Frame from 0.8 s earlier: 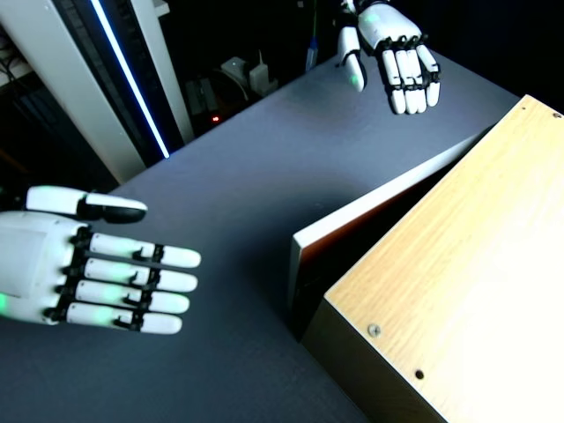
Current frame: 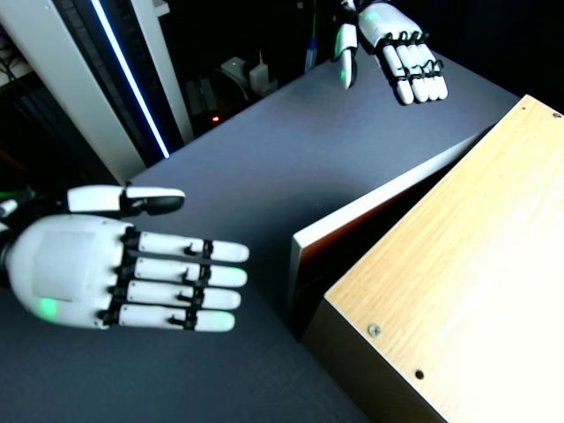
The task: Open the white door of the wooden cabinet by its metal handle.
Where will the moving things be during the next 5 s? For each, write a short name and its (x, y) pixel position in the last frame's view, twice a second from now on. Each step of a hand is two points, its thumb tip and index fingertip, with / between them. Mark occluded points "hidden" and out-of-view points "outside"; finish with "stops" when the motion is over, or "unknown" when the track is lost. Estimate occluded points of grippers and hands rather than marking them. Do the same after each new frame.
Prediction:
white cabinet door with brown inner face: (381, 233) (381, 233) (381, 233) (379, 230) (372, 216) (365, 199) (363, 183) (363, 168) (368, 157) (377, 141) (387, 132)
left robot hand: (184, 197)/(248, 254) (214, 214)/(281, 282) (233, 223)/(302, 295) (243, 222)/(312, 290) (242, 202)/(314, 253) (233, 179)/(308, 213) (225, 153)/(300, 176) (220, 133)/(294, 146) (224, 115)/(297, 121) (242, 98)/(309, 94) (256, 74)/(322, 60)
right robot hand: (346, 88)/(408, 103) (348, 89)/(407, 104) (349, 89)/(406, 105) (349, 88)/(405, 106) (348, 87)/(404, 104) (349, 85)/(404, 102) (352, 84)/(405, 100) (355, 84)/(408, 99) stops

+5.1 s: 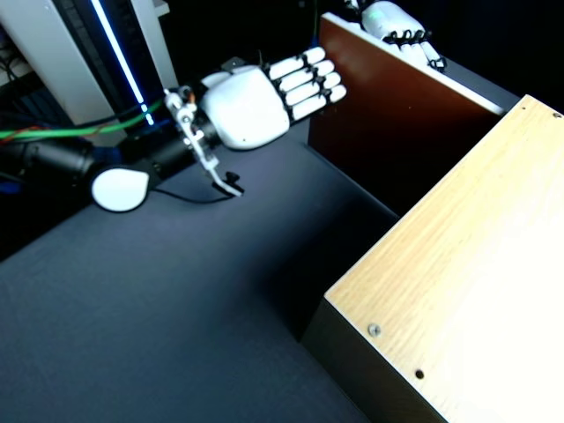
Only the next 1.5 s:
left robot hand: (259, 69)/(324, 53) (257, 60)/(323, 43) (213, 106)/(276, 118) (168, 152)/(230, 192)
right robot hand: (357, 84)/(411, 100) (357, 84)/(411, 100) (365, 75)/(421, 89) (374, 67)/(431, 77)

